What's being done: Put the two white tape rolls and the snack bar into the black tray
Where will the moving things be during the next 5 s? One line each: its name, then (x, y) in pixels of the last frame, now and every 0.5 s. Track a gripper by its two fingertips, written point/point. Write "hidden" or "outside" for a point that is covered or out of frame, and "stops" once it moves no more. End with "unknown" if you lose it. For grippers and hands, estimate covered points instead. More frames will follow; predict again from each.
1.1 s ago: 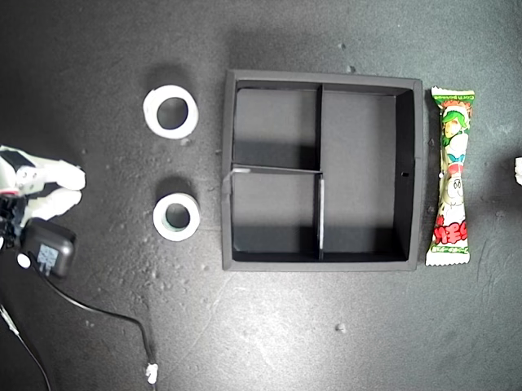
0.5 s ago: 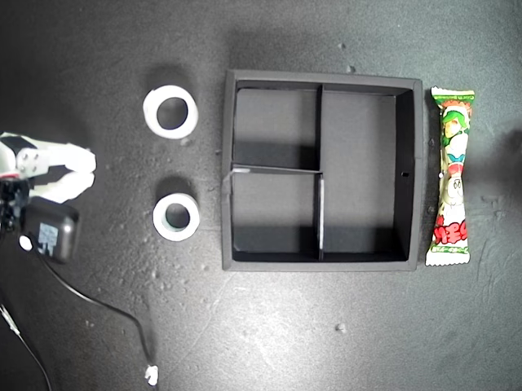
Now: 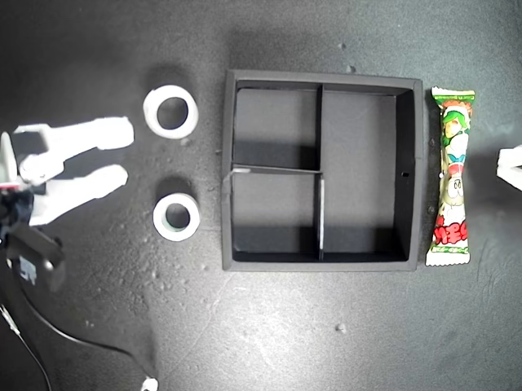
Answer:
larger white tape roll: (170, 112) (170, 112) (170, 112) (170, 111) (170, 110) (181, 93) (281, 114) (277, 123) hidden hidden (277, 130)
green wrapped snack bar: (451, 177) (451, 177) (451, 177) (451, 177) (451, 177) (451, 177) (471, 178) (496, 169) (446, 153) (396, 149) (346, 147)
robot's left gripper: (128, 168)/(131, 144) (136, 166)/(138, 139) (147, 154)/(157, 129) (159, 142)/(169, 121) (159, 125)/(161, 120) (176, 114)/(177, 111) (265, 135)/(268, 131) (261, 143)/(263, 140) (262, 162)/(275, 148) (188, 205)/(198, 188) (164, 255)/(173, 240)
robot's right gripper: (495, 166)/(495, 166) (490, 152)/(490, 151) (491, 188)/(492, 188) (505, 225)/(506, 213) (478, 235)/(462, 220) (474, 198)/(454, 177) (468, 169)/(466, 166) (486, 159)/(485, 156) (428, 140)/(427, 137) (385, 130)/(383, 129) (373, 143)/(358, 137)

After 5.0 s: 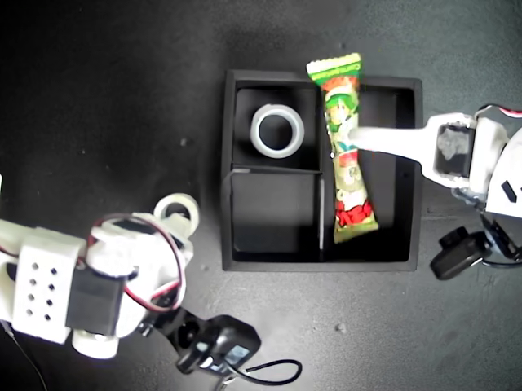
smaller white tape roll: (176, 217) (173, 214) (171, 212) (168, 210) (167, 210) (178, 214) (240, 225) (273, 225) (288, 232) stops
green wrapped snack bar: (346, 147) (346, 152) (346, 156) stops
robot's left gripper: (164, 255)/(173, 240) (167, 249)/(176, 234) (164, 240)/(172, 225) (161, 243)/(169, 227) (153, 237)/(162, 222) (161, 230)/(162, 226) (240, 243)/(243, 240) (259, 235)/(261, 232) (256, 237)/(268, 224) (166, 194)/(167, 193) (67, 187)/(67, 187)
robot's right gripper: (373, 143)/(358, 137) (461, 121)/(459, 116) outside (519, 178)/(519, 177) (518, 182)/(518, 182) (495, 181)/(495, 181) (490, 183)/(490, 183) (491, 187)/(491, 187) (499, 188)/(499, 188) (499, 188)/(499, 187) (501, 175)/(501, 175)

